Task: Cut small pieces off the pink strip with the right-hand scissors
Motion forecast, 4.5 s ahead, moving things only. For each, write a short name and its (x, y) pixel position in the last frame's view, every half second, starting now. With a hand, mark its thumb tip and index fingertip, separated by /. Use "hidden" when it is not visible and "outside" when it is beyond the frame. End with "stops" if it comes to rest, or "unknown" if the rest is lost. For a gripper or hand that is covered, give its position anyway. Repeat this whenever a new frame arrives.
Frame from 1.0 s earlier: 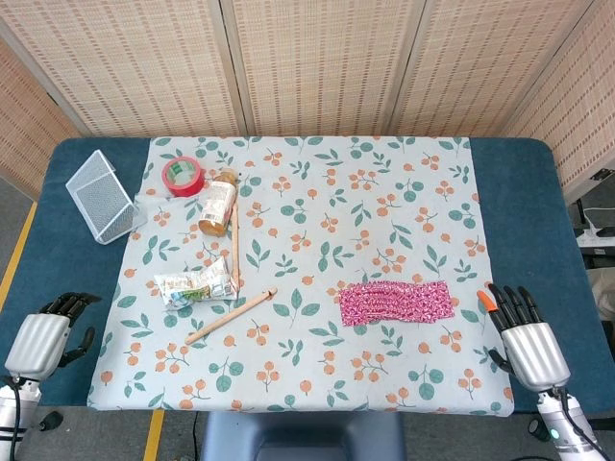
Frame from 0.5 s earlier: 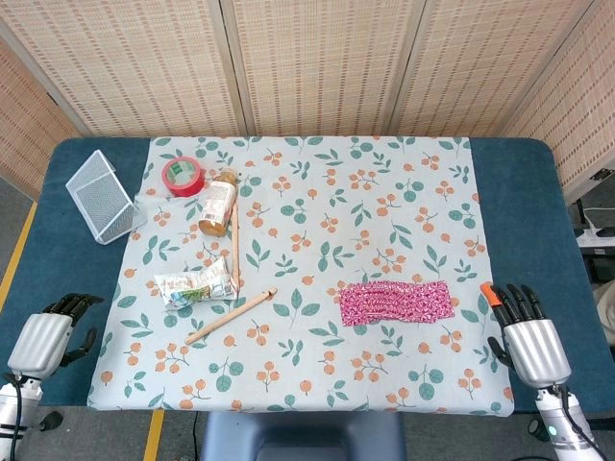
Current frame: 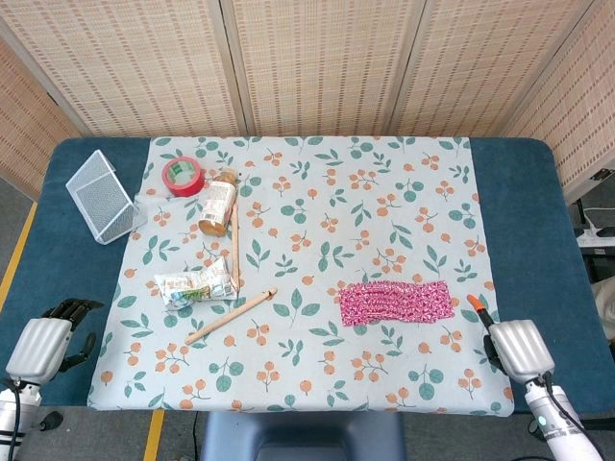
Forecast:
pink patterned card: (439, 301) (439, 301) (435, 299) (434, 292) (445, 271) (443, 265) stops
pink patterned card: (430, 302) (430, 302) (428, 301) (425, 294) (425, 294) (425, 294) (423, 293) (423, 293) (436, 300) (453, 314)
right robot hand: (486, 338)/(469, 297) (472, 334)/(453, 300) (459, 328)/(442, 299) (457, 324)/(441, 292) (464, 303)/(452, 271) (456, 298)/(444, 266) (448, 319)/(429, 284) (445, 333)/(425, 301) (457, 340)/(439, 308) (475, 352)/(455, 323)

